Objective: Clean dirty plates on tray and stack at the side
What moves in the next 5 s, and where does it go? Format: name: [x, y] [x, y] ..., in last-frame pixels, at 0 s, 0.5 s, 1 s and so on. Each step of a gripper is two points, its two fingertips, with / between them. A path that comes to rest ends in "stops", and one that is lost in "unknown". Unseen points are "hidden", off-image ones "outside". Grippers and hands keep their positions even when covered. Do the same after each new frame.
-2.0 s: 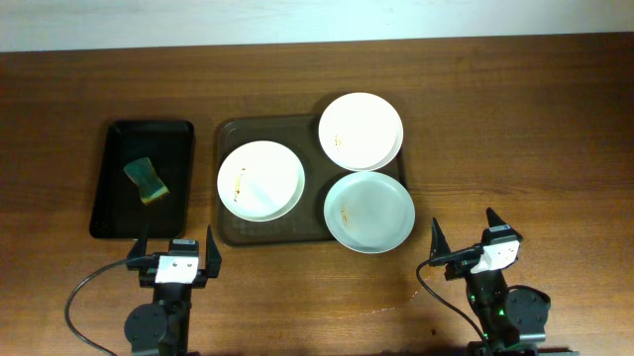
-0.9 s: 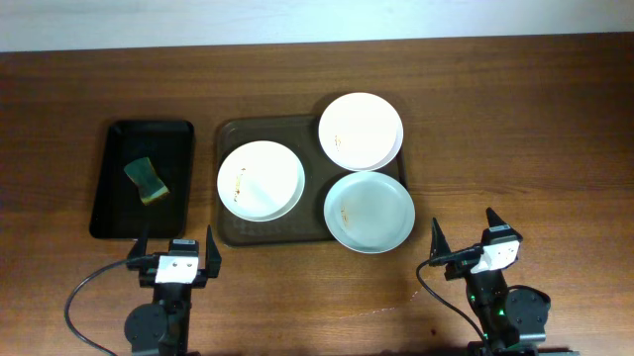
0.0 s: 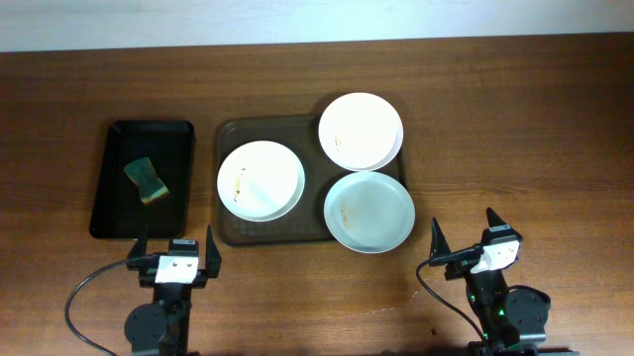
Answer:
robot's left gripper: [150, 224]/[206, 227] [150, 224]/[206, 227] [145, 220]/[200, 217] [120, 189]/[182, 183] [143, 142]/[196, 130] [126, 162]/[174, 142] [86, 176]/[133, 149] [100, 184]/[141, 161] [126, 193]/[145, 180] [135, 189]/[152, 177] [146, 180]/[146, 180]
robot's right gripper: [435, 219]/[486, 210] [435, 219]/[486, 210] [441, 212]/[494, 202] [448, 155]/[505, 145] [421, 128]/[468, 123] [320, 147]/[354, 144] [295, 166]/[314, 164] [297, 180]/[304, 180] stops

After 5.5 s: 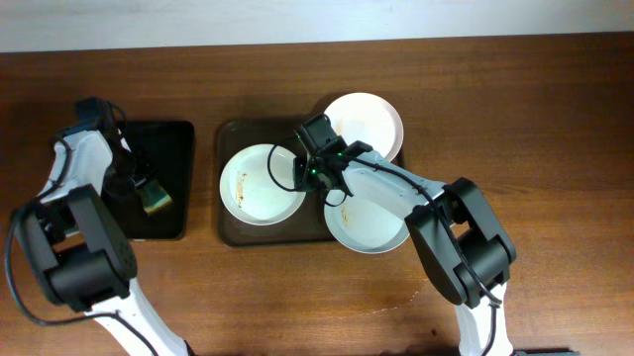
green and yellow sponge: [150, 190] [151, 188] [151, 175] [158, 162] [184, 171] [209, 182] [234, 193] [275, 169] [261, 173] [240, 182] [243, 192]
robot's left gripper: [139, 193]/[159, 179] [151, 193]/[151, 193] [160, 156]/[160, 156] [164, 152]/[164, 152] [246, 177]/[246, 177] [267, 201]/[267, 201] [231, 187]/[231, 187] [240, 187]/[240, 187] [240, 163]/[240, 163] [268, 194]/[268, 193] [229, 195]/[229, 195]

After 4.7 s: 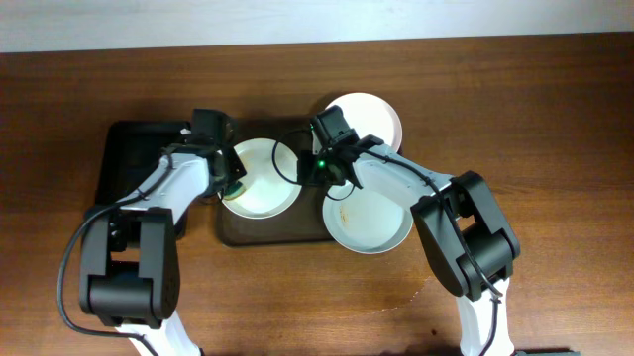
green and yellow sponge: [233, 186] [252, 198] [243, 188] [243, 180] [234, 162] [209, 147] [204, 144] stops
cream white plate: [260, 178] [258, 179] [258, 179] [258, 179] [259, 181] [261, 183] [273, 168] [288, 147] [302, 127] [368, 127] [435, 127]
robot's left gripper: [225, 181]/[225, 181] [260, 198]/[260, 198] [228, 173]/[228, 173] [267, 181]/[267, 181] [228, 200]/[228, 200] [212, 135]/[212, 135] [207, 132]/[207, 132] stops
robot's right gripper: [300, 176]/[301, 176] [299, 177]/[299, 177] [299, 177]/[299, 177] [299, 177]/[299, 177] [300, 179]/[300, 179] [294, 177]/[309, 178] [314, 184]/[314, 184] [336, 143]/[336, 143] [336, 134]/[336, 134] [335, 132]/[335, 132] [458, 128]/[458, 128]

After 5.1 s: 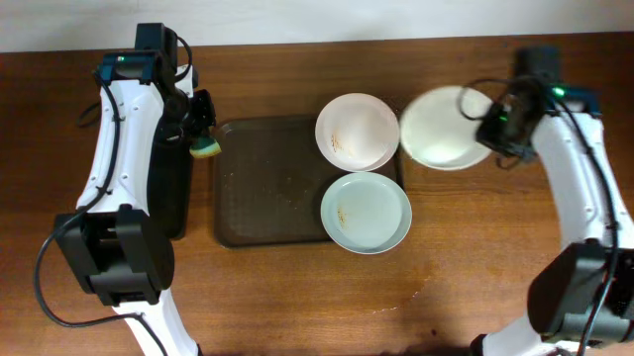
green and yellow sponge: [204, 144] [204, 144] [204, 144] [204, 144] [204, 144] [211, 145] [227, 156] [247, 185] [257, 183] [271, 200] [253, 180]
cream white plate: [448, 128] [459, 162] [461, 170] stops
pale blue plate: [366, 213] [366, 213] [366, 213] [363, 213] [320, 220] [295, 207] [277, 194] [273, 187] stops
robot's left gripper: [207, 132]/[207, 132] [207, 132]/[207, 132] [207, 132]/[207, 132] [207, 132]/[207, 132] [207, 132]/[207, 132] [207, 132]/[207, 132] [234, 148]/[234, 148] [259, 177]/[259, 177] [273, 183]/[273, 183] [258, 196]/[258, 196] [244, 172]/[244, 172]
robot's right gripper: [494, 143]/[494, 143] [500, 192]/[500, 192] [444, 173]/[464, 182] [401, 220]/[411, 223] [366, 222]/[367, 222] [315, 198]/[328, 201] [314, 190]/[314, 190] stops

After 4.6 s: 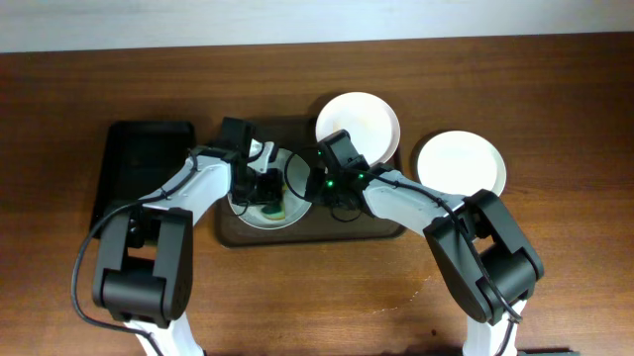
green and yellow sponge: [273, 205] [255, 182] [266, 189] [270, 206] [240, 175] [225, 160] stops
pale blue plate: [270, 188] [270, 188] [270, 188] [270, 188] [272, 187] [298, 171] [330, 150] [342, 134] [474, 159] [463, 163] [459, 165]
robot's left gripper: [281, 199]/[281, 199] [239, 182]/[239, 182] [277, 190]/[277, 190] [267, 206]/[267, 205] [231, 154]/[231, 154] [227, 157]/[227, 157] stops
robot's right gripper: [313, 191]/[313, 192] [312, 191]/[313, 191] [313, 191]/[313, 192] [313, 192]/[313, 192] [309, 188]/[317, 190] [343, 181]/[344, 181] [369, 158]/[369, 158] [386, 144]/[387, 144] [516, 179]/[516, 179] [426, 131]/[445, 142] [384, 166]/[391, 170]

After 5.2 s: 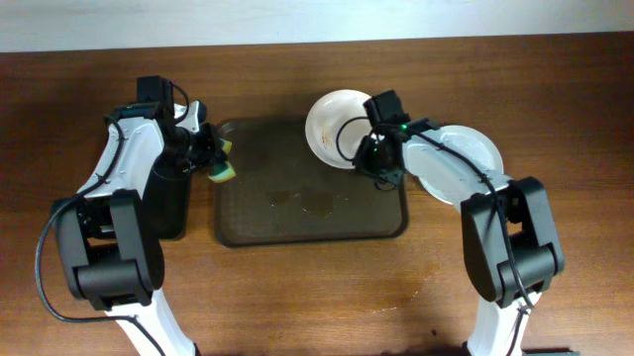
green and yellow sponge: [221, 162] [221, 162] [220, 163] [233, 165] [254, 167] [258, 170] [262, 172] [277, 187] [263, 173] [262, 178] [258, 168]
pinkish white plate: [347, 129] [345, 133] [310, 164] [290, 176] [279, 177] [282, 176] stops
robot's left gripper: [225, 158]/[225, 158] [225, 158]/[225, 158] [225, 159]/[225, 159] [222, 160]/[222, 160] [256, 157]/[256, 157] [268, 184]/[268, 184] [266, 166]/[266, 166] [284, 189]/[284, 189] [252, 174]/[252, 174] [289, 183]/[289, 183] [263, 189]/[263, 189]
robot's right gripper: [365, 168]/[371, 171] [367, 165]/[372, 167] [329, 148]/[345, 149] [320, 172]/[329, 171] [319, 183]/[319, 183] [326, 178]/[326, 178] stops

